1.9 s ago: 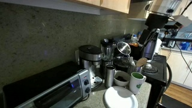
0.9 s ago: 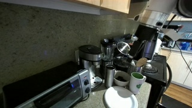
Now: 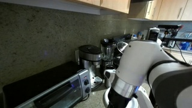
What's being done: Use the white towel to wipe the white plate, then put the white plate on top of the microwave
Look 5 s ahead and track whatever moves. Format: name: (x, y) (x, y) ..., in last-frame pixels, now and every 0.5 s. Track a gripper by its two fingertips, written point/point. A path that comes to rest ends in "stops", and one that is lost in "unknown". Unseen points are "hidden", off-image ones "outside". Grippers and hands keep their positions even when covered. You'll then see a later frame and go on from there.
white towel: hidden hidden hidden hidden hidden (95, 98) (105, 98) (115, 100) (115, 101) (110, 100) (103, 101)
gripper: outside outside outside outside outside (102, 98)/(101, 100) (123, 88)/(122, 89) (132, 97)/(131, 98) (138, 106)/outside (127, 104)/(126, 106) outside

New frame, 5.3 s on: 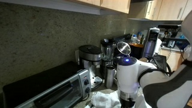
white towel: (105, 102) (100, 102) (101, 102) (103, 102) (103, 101) (103, 102) (97, 102) (94, 103) hidden hidden hidden
gripper: outside outside outside (125, 104)/(123, 106) outside outside (114, 103)/(113, 104) outside outside outside outside

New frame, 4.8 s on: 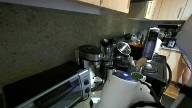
white plate: hidden hidden (118, 104) hidden hidden hidden hidden hidden hidden (108, 95) (99, 86)
gripper: outside outside (109, 107)/outside (116, 107)/outside outside outside outside outside outside (109, 107)/(109, 107) (103, 94)/(103, 94)

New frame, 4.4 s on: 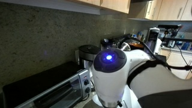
white plate: (109, 97) (101, 88) (93, 79) (87, 74) (82, 72) (75, 71) (67, 70) (67, 72) stops
gripper: outside (105, 97)/(105, 97) (98, 85)/(98, 86) (92, 81)/(92, 82) (88, 81)/(88, 82) (81, 81)/(81, 81) (72, 80)/(72, 80) (70, 78)/(70, 85) (72, 71)/(71, 87) (76, 76)/(73, 94) (83, 73)/(77, 89)

